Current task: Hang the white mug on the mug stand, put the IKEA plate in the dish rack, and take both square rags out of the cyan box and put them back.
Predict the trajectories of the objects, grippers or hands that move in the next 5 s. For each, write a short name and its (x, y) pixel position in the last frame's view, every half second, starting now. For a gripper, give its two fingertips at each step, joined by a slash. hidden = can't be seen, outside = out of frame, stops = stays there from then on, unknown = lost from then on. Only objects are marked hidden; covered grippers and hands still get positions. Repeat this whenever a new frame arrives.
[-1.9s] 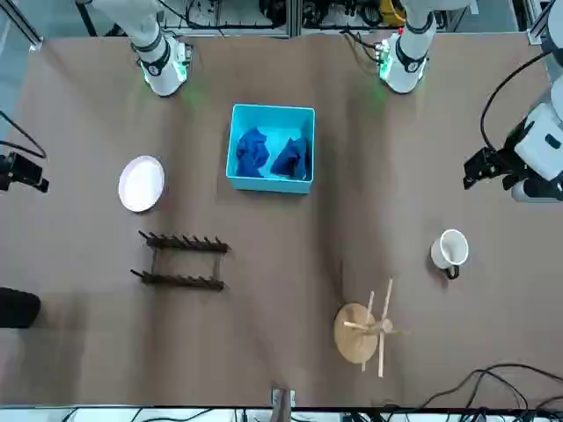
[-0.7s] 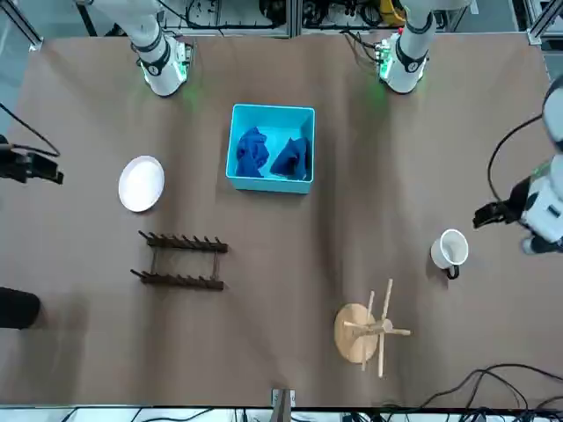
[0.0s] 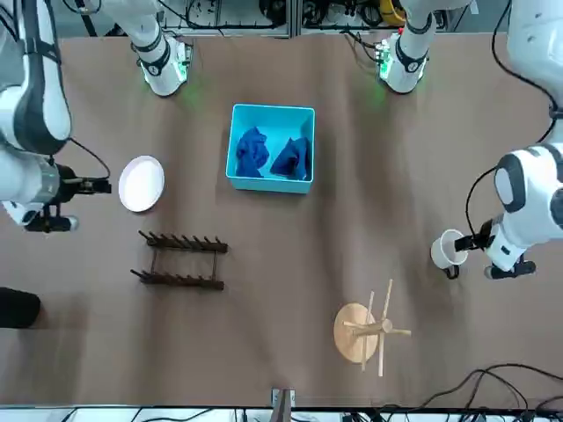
white mug: (449, 251) (449, 251) (449, 257) (453, 275) (434, 289) (418, 302) (411, 307) (404, 316) (397, 328) (389, 340) (389, 334)
white round plate: (142, 184) (142, 184) (142, 184) (142, 184) (142, 184) (142, 186) (141, 186) (135, 188) (126, 191) (116, 194) (109, 214)
left gripper: (111, 184)/(110, 192) (114, 179)/(114, 189) (121, 179)/(121, 188) (126, 184)/(126, 191) (125, 187)/(125, 193) (123, 188)/(123, 193) (121, 187)/(121, 192) (118, 185)/(118, 191) (113, 184)/(112, 190) (109, 182)/(107, 188) (92, 188)/(92, 194)
right gripper: (455, 241)/(457, 251) (448, 242)/(449, 251) (454, 248)/(456, 254) (461, 260)/(464, 267) (441, 270)/(444, 277) (425, 281)/(428, 287) (418, 286)/(422, 292) (412, 289)/(415, 298) (406, 293)/(409, 305) (399, 296)/(402, 312) (414, 270)/(416, 286)

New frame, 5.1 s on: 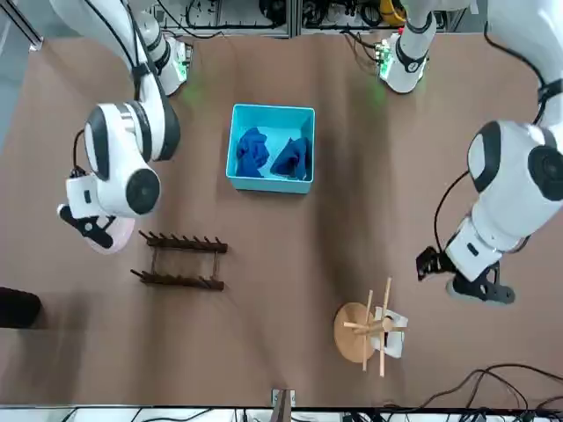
white round plate: (107, 219) (110, 230) (113, 241) (116, 252) (122, 254) (128, 256) (130, 256) (132, 256) (134, 255) (136, 251) (141, 249)
darker blue rag: (292, 160) (292, 160) (292, 160) (292, 160) (292, 160) (292, 160) (291, 159) (294, 160) (340, 176) (377, 195) (384, 208)
left gripper: (88, 190)/(89, 195) (93, 200)/(94, 205) (99, 210)/(100, 215) (104, 221)/(106, 225) (113, 222)/(114, 226) (121, 223)/(122, 227) (122, 223)/(124, 227) (125, 224)/(127, 228) (128, 224)/(130, 228) (130, 224)/(132, 227) (125, 219)/(129, 223)
right gripper: (418, 263)/(420, 280) (377, 228)/(381, 241) (335, 193)/(343, 203) (294, 158)/(304, 164) (292, 160)/(302, 165) (292, 162)/(300, 166) (291, 160)/(296, 163) (294, 154)/(299, 158) (341, 169)/(345, 172) (374, 185)/(379, 189) (387, 201)/(391, 205)

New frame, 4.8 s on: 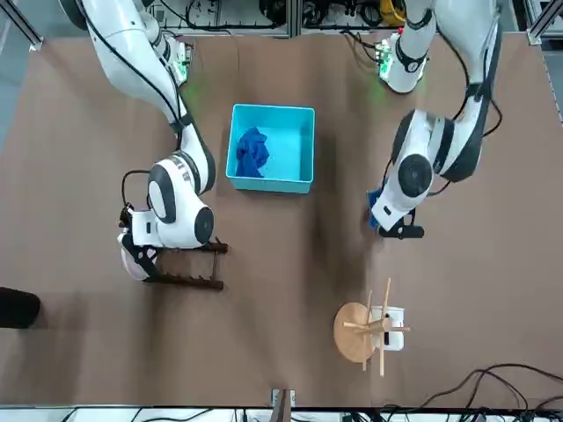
darker blue rag: (382, 207) (386, 209) (424, 205) (462, 200) (464, 201) (441, 206) (420, 204) (401, 197) (422, 192) (459, 188) (473, 188)
left gripper: (129, 222)/(131, 226) (118, 214)/(127, 220) (121, 213)/(124, 220) (124, 211)/(122, 220) (103, 197)/(99, 206) (65, 174)/(62, 183) (52, 164)/(48, 173) (54, 163)/(51, 172) (83, 146)/(82, 160) (142, 131)/(143, 149) (207, 132)/(206, 147)
right gripper: (383, 197)/(387, 200) (393, 207)/(397, 211) (435, 202)/(438, 207) (478, 197)/(480, 202) (473, 202)/(475, 207) (437, 213)/(439, 217) (411, 215)/(414, 220) (393, 212)/(396, 217) (419, 208)/(422, 213) (466, 199)/(468, 204) (487, 190)/(488, 195)

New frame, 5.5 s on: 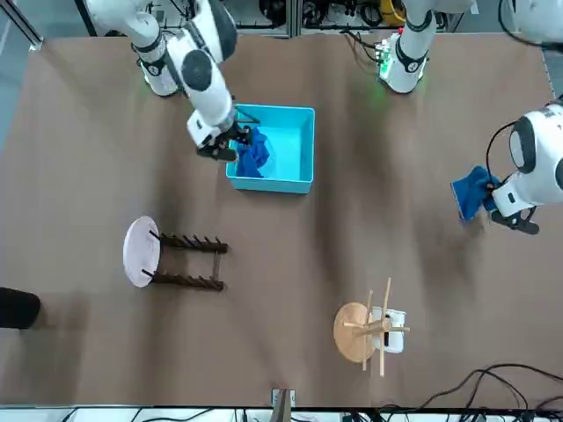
bright blue rag: (252, 154) (252, 154) (252, 154) (252, 154) (247, 154) (220, 158) (179, 164) (175, 174) (171, 184) (158, 190) (129, 190)
darker blue rag: (475, 193) (439, 180) (404, 168) (360, 163) (317, 161) (299, 161) (296, 165) (293, 165) (289, 165) stops
left gripper: (252, 130)/(252, 144) (257, 133)/(257, 147) (263, 137)/(263, 149) (263, 140)/(263, 148) (255, 140)/(255, 146) (223, 141)/(222, 147) (176, 143)/(175, 149) (171, 155)/(170, 161) (165, 167)/(164, 173) (150, 177)/(149, 183) (119, 178)/(119, 184)
right gripper: (487, 186)/(489, 193) (448, 165)/(451, 171) (410, 143)/(412, 149) (359, 133)/(362, 139) (313, 137)/(317, 141) (297, 147)/(303, 150) (295, 156)/(304, 160) (343, 166)/(349, 176) (391, 176)/(395, 192) (447, 168)/(449, 188) (487, 141)/(486, 161)

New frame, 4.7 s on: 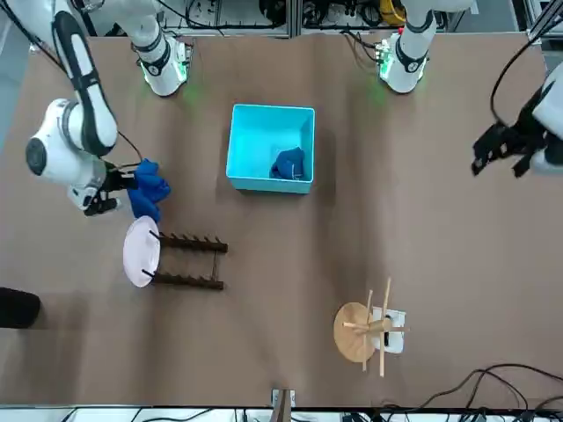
bright blue rag: (148, 190) (117, 190) (121, 191) (141, 193) (163, 189) (176, 171) (212, 149) (234, 134) (247, 131) (253, 134) (255, 140)
left gripper: (137, 180)/(137, 186) (106, 177)/(106, 183) (116, 180)/(116, 186) (148, 187)/(148, 193) (171, 177)/(171, 183) (176, 153)/(176, 159) (219, 127)/(219, 133) (245, 111)/(244, 117) (260, 105)/(259, 111) (238, 116)/(237, 123) (189, 138)/(190, 149)
right gripper: (475, 154)/(475, 174) (495, 132)/(494, 152) (488, 153)/(486, 171) (485, 156)/(483, 174) (486, 156)/(484, 175) (483, 156)/(482, 175) (480, 156)/(479, 175) stops

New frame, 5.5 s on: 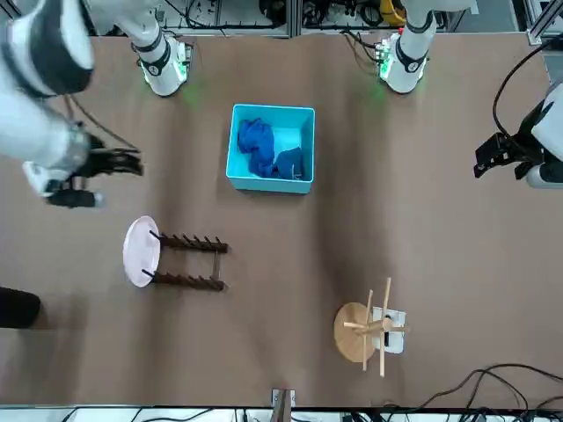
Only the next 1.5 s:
left gripper: (141, 161)/(142, 174) (78, 173)/(79, 187) (47, 175)/(44, 185) (51, 166)/(48, 176)

